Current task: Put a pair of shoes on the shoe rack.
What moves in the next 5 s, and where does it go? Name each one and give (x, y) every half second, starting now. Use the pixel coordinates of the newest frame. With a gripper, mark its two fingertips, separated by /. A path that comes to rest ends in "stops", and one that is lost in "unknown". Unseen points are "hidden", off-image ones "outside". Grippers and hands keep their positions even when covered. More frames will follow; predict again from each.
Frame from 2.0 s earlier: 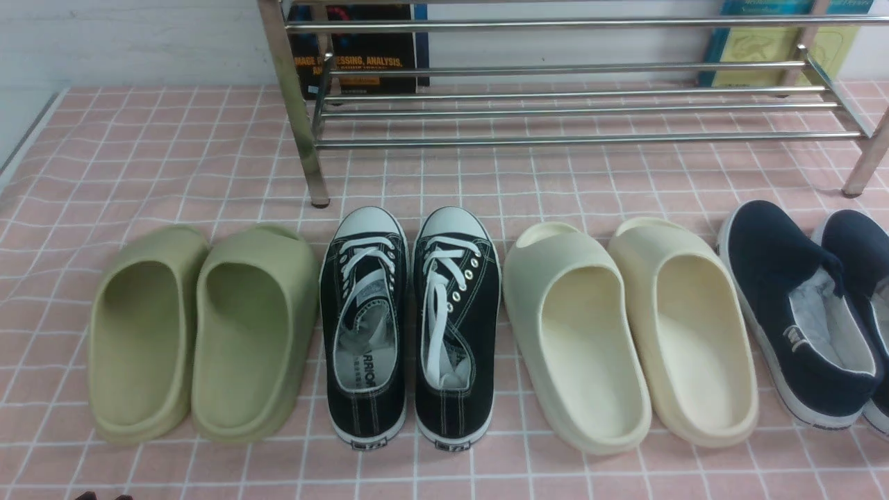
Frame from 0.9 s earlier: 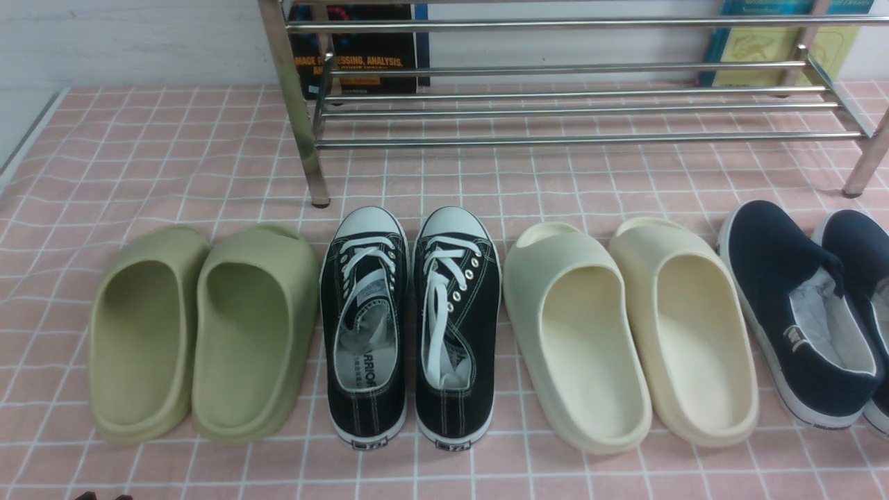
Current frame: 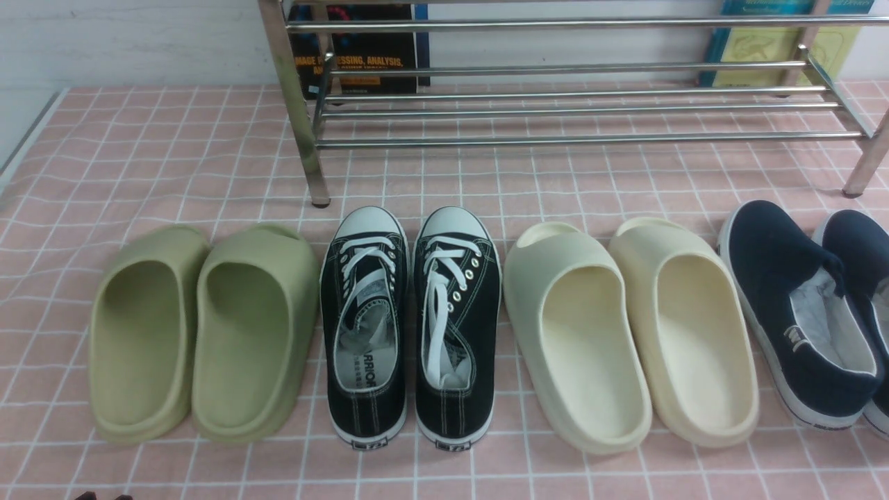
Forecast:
navy slip-on shoe: (799, 311) (799, 311) (799, 311) (799, 311) (799, 311) (799, 311) (800, 311) (772, 244) (737, 161) (708, 95) (705, 97)
robot's right gripper: outside outside outside (814, 314)/(861, 309) (776, 344)/(806, 336) (773, 342)/(820, 333) (775, 356)/(802, 351) (807, 289)/(812, 288) (739, 168)/(743, 167) (687, 127)/(692, 125) (673, 97)/(714, 88)

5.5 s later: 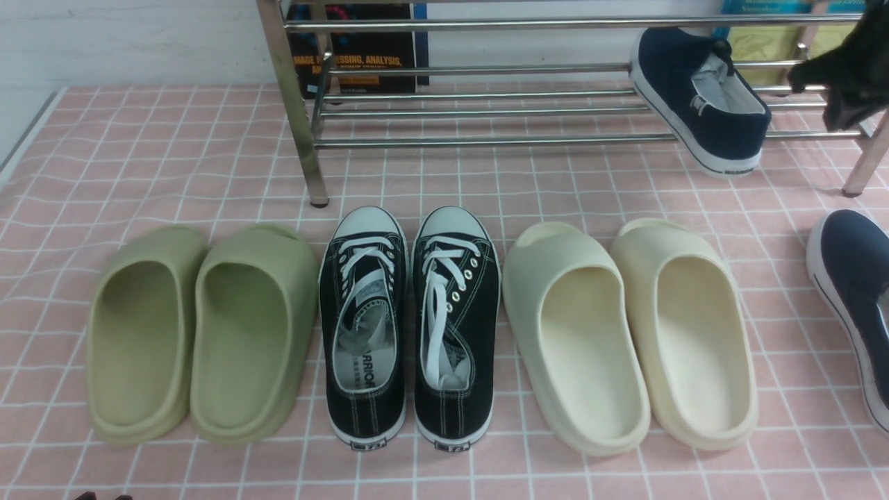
navy slip-on shoe: (867, 314) (867, 314) (867, 314) (867, 314) (867, 314) (867, 314) (867, 314) (866, 298) (858, 212) (831, 123) (801, 113)
robot's right gripper: (823, 122)/(831, 121) (756, 156)/(756, 156) outside outside (886, 321)/outside (865, 341)/(880, 340) (856, 335)/outside (877, 344)/(880, 344) (882, 249)/(885, 248) (817, 129)/(820, 129) (780, 134)/(784, 133)

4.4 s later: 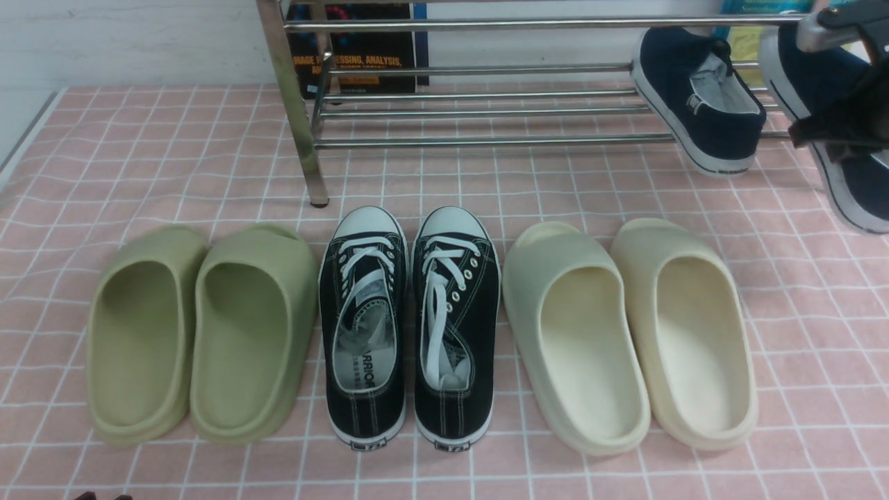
navy slip-on shoe: (838, 125) (807, 115) (796, 111) (797, 111) (795, 111) (771, 92) stops
robot's right gripper: (831, 144)/(834, 143) (781, 134)/(784, 134) (783, 109)/(815, 98) outside (856, 172)/(857, 172) (812, 136)/(813, 136) (826, 137)/(827, 137) (865, 12)/(867, 11) outside outside outside

